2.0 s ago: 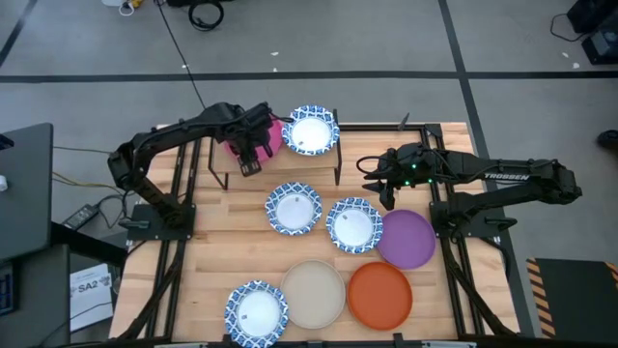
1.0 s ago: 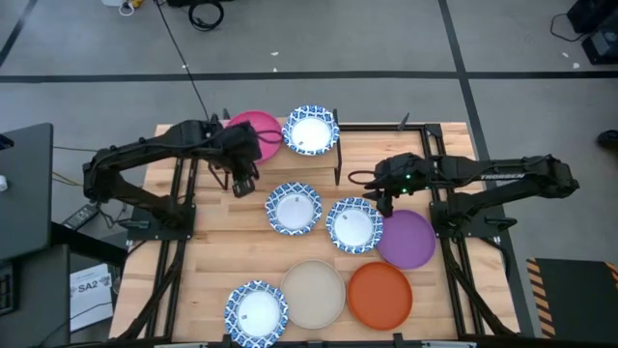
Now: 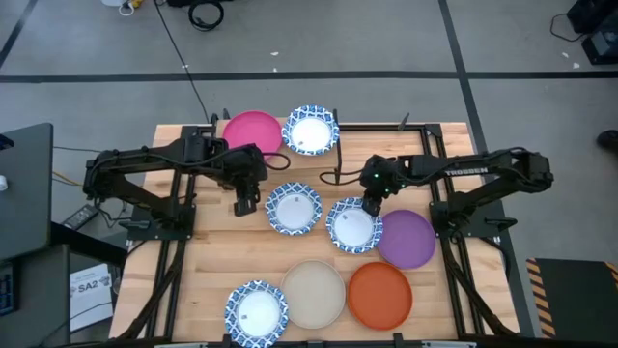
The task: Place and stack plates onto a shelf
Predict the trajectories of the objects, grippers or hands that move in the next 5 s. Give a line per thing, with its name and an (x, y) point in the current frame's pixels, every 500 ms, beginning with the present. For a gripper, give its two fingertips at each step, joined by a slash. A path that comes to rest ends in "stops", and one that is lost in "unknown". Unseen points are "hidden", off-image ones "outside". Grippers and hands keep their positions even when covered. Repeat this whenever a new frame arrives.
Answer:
blue patterned paper plate: (354, 225) (354, 225) (354, 225) (353, 224) (351, 224) (351, 224) (343, 214) (312, 147) (313, 106) (312, 112) (312, 118)
robot's left gripper: (258, 185)/(259, 192) (259, 185)/(260, 192) (259, 185)/(260, 192) (259, 185)/(260, 192) (246, 189)/(247, 197) (240, 210)/(240, 217) (249, 220)/(248, 227) stops
robot's right gripper: (361, 201)/(364, 195) (362, 208)/(365, 202) (362, 209)/(365, 204) (363, 207)/(363, 207) (358, 206)/(358, 206) (357, 205)/(357, 205) (350, 191)/(350, 191) (330, 128)/(330, 128) (335, 98)/(335, 98) (326, 109)/(326, 109) (331, 111)/(331, 111)

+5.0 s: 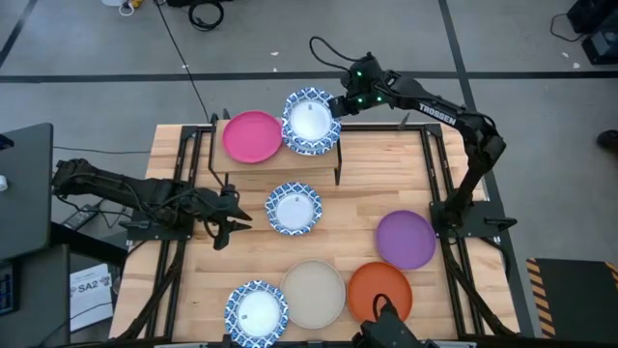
robot's right gripper: (331, 111)/(331, 111) (332, 113)/(333, 113) (332, 113)/(334, 113) (326, 111)/(333, 109) (323, 109)/(330, 106) (330, 101)/(337, 98) (329, 100)/(337, 97) (330, 108)/(337, 105) (332, 108)/(333, 108) (329, 109)/(330, 109) (328, 112)/(328, 112)

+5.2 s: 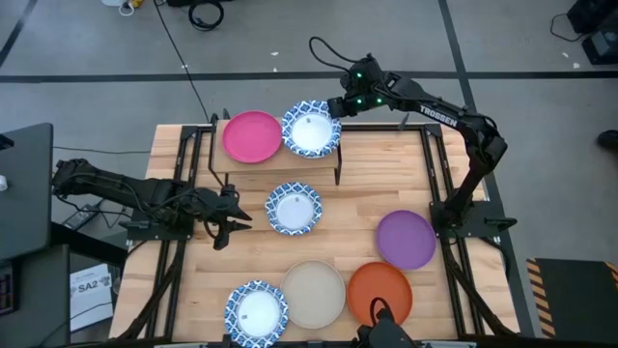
robot's left gripper: (252, 220)/(252, 227) (252, 220)/(252, 227) (252, 220)/(252, 227) (251, 224)/(251, 230) (245, 249)/(246, 254) (236, 270)/(238, 275) (238, 279)/(239, 284) (246, 281)/(247, 287) (247, 283)/(249, 288) (247, 286)/(247, 288) (242, 292)/(242, 292)
robot's right gripper: (328, 112)/(328, 112) (327, 112)/(329, 112) (330, 107)/(338, 103) (333, 110)/(339, 106) (342, 124)/(348, 117) (333, 165)/(336, 154) (327, 206)/(328, 195) (330, 225)/(329, 213) stops

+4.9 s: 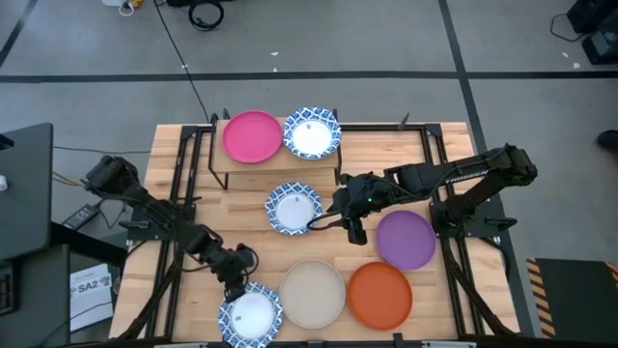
blue patterned paper plate: (250, 316) (262, 291) (274, 265) (285, 219) (294, 158) (308, 114) (313, 115) (311, 121) (310, 125) (311, 128) (311, 131)
robot's left gripper: (243, 291)/(243, 291) (241, 293)/(241, 293) (255, 259)/(255, 259) (271, 204)/(271, 204) (265, 141)/(265, 141) (285, 107)/(285, 107) (292, 109)/(292, 109) (288, 116)/(289, 116) (289, 117)/(290, 117) (287, 117)/(292, 117) (285, 114)/(290, 114)

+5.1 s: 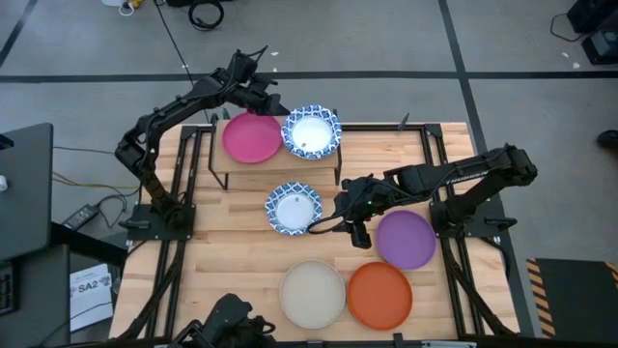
purple plate: (406, 240) (406, 240) (406, 240) (406, 240) (406, 240) (406, 240) (403, 241) (398, 243) (392, 243) (372, 232) (342, 209)
robot's left gripper: (285, 114)/(290, 114) (277, 120)/(281, 124) (281, 161)/(282, 171) (293, 207)/(292, 220) (308, 219)/(308, 231) (312, 221)/(312, 233) (312, 222)/(312, 233) (312, 222)/(312, 234) (280, 202)/(282, 214) (246, 205)/(252, 215) (265, 210)/(270, 220)
robot's right gripper: (334, 232)/(332, 220) (344, 230)/(343, 218) (362, 212)/(362, 199) (376, 207)/(376, 195) (386, 216)/(385, 206) (385, 217)/(384, 207) (387, 222)/(386, 213) (388, 220)/(388, 214) (388, 217)/(388, 216) (376, 202)/(376, 201) (350, 183)/(350, 182)

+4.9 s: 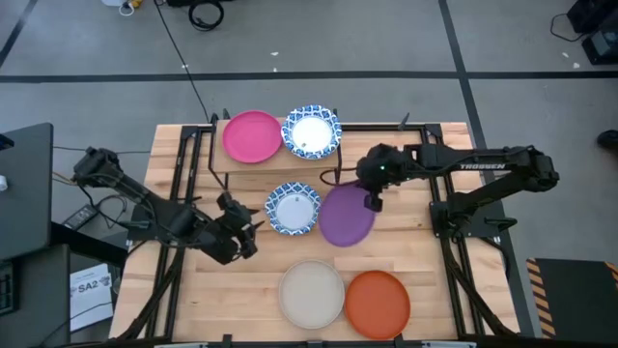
purple plate: (347, 215) (324, 189) (314, 176) (313, 170) (313, 165) (309, 163) (306, 167) (302, 171) (293, 175) (284, 178) (262, 138)
robot's left gripper: (260, 211)/(265, 221) (275, 203)/(280, 213) (278, 191)/(284, 200) (282, 181)/(289, 190) (283, 173)/(287, 177) (280, 167)/(282, 169) (277, 163)/(279, 164) (278, 162)/(278, 163) (277, 166)/(277, 166) (259, 157)/(259, 158) (236, 127)/(237, 127)
robot's right gripper: (356, 186)/(356, 186) (342, 164)/(342, 163) (339, 152)/(340, 152) (339, 151)/(340, 150) (341, 149)/(341, 149) (338, 154)/(339, 152) (332, 162)/(335, 158) (326, 182)/(329, 171) (337, 182)/(339, 170) (355, 180)/(356, 169) (347, 190)/(348, 179)

